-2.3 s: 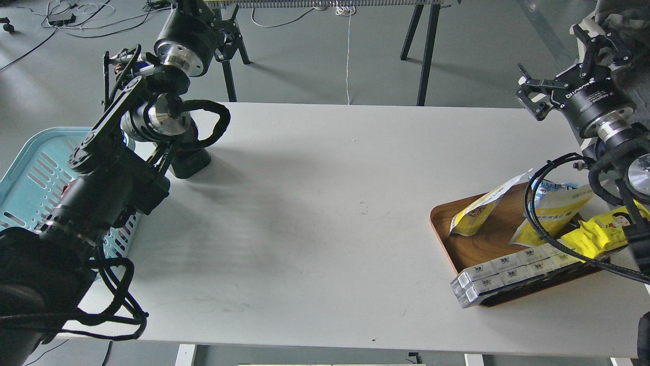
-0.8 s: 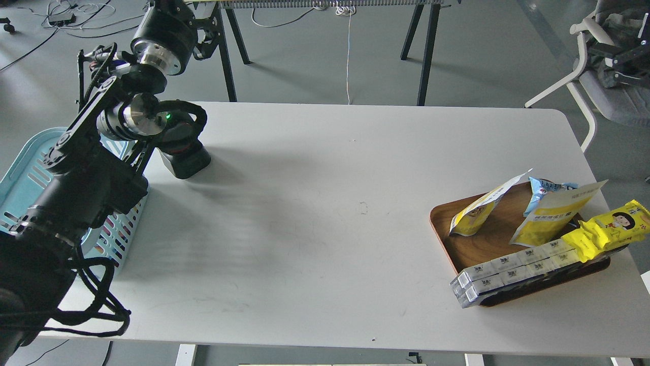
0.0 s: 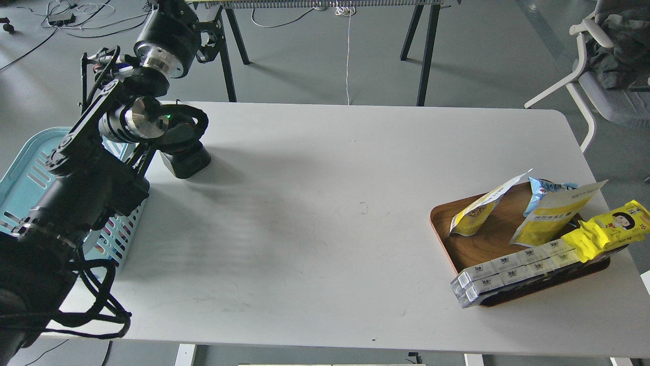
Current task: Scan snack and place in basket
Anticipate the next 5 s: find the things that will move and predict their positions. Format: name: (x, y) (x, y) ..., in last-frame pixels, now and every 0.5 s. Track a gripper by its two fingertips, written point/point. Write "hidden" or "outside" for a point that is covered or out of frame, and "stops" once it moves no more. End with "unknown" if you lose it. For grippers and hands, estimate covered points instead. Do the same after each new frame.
yellow and white snack pouch: (482, 207) (482, 207) (482, 207) (482, 207) (482, 207) (482, 207) (482, 208) (482, 212) (482, 162) (426, 117) (340, 142)
robot's left gripper: outside/(225, 13) outside/(222, 15) outside/(222, 16) outside/(220, 22) outside/(219, 25) outside/(211, 26) stops
robot's right gripper: (635, 80)/outside (588, 55)/(612, 99) (576, 6)/(614, 45) (506, 36)/(546, 84) (505, 101)/(540, 146) (509, 160)/(544, 194) (492, 173)/(514, 194) (504, 190)/(504, 190) (517, 154)/(517, 154) (460, 62)/(460, 62) (348, 116)/(348, 116)

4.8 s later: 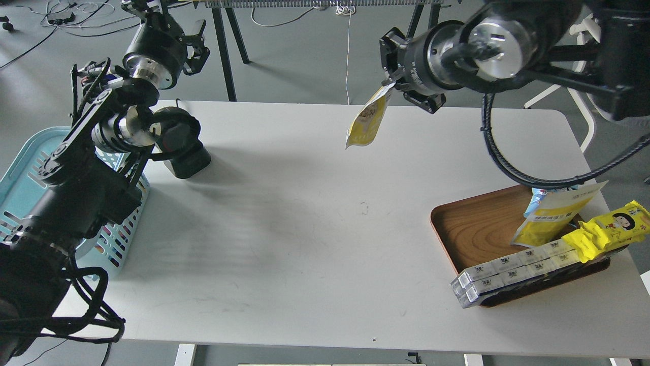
yellow and white snack pouch: (370, 117) (311, 167) (313, 177) (318, 175) stops
robot's left gripper: outside/(209, 28) outside/(211, 28) outside/(212, 26) outside/(195, 32) outside outside (268, 98)/(227, 83) (349, 146)/(307, 122) (332, 145)/(293, 123) (322, 154)/(285, 132) (315, 157)/(295, 145)
robot's right gripper: (397, 76)/(397, 76) (326, 135)/(326, 135) (320, 120)/(340, 147) (287, 69)/(314, 113) outside/(391, 38) outside/(474, 24) (557, 20)/(515, 59) (551, 35)/(511, 73) (541, 27)/(501, 65) (541, 24)/(501, 62) (534, 28)/(495, 66)

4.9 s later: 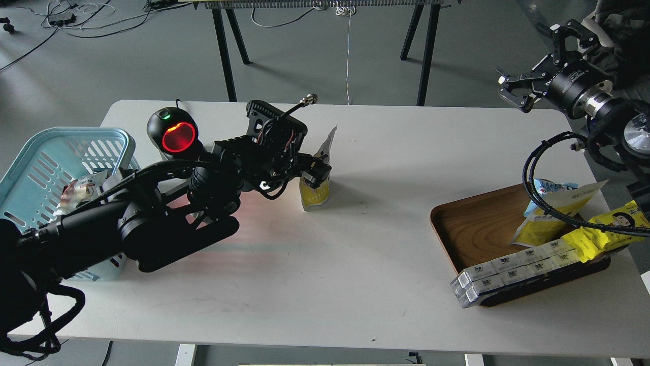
yellow and white snack pouch: (317, 173) (314, 170) (307, 157) (285, 116) (238, 124) (231, 137) (226, 132) (228, 129) (225, 140) (223, 139) (237, 84)
robot's left gripper: (317, 158)/(292, 143) (303, 154)/(303, 154) (304, 145)/(304, 145) (277, 97)/(277, 97) (223, 99)/(223, 99) (218, 119)/(218, 119) (215, 113)/(215, 113) (217, 108)/(217, 108) (213, 121)/(213, 121) (208, 127)/(208, 127) (227, 93)/(227, 93)
robot's right gripper: (534, 27)/(495, 66) (534, 26)/(495, 64) (534, 21)/(494, 60) (531, 20)/(492, 59) (530, 22)/(491, 61) (528, 21)/(489, 60) (527, 20)/(488, 60) stops

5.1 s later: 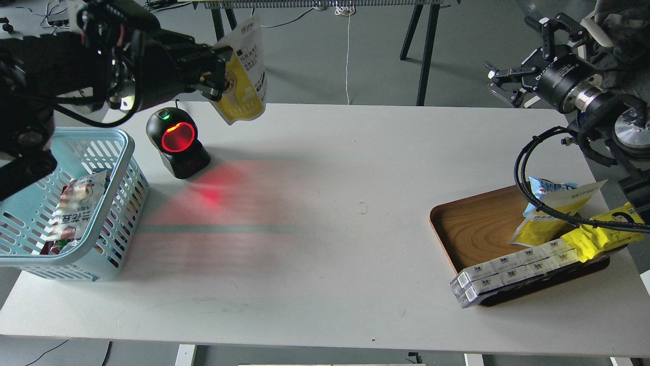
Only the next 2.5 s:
yellow and white snack pouch: (240, 73) (118, 12) (30, 117) (31, 184) (32, 200) (34, 217)
robot's left gripper: (225, 70)/(225, 70) outside outside (5, 164)/(5, 164) (29, 174)/outside outside
robot's right gripper: (523, 21)/(484, 60) (521, 20)/(483, 60) (516, 17)/(478, 57) (510, 24)/(474, 63) (508, 24)/(472, 64) (509, 16)/(472, 56)

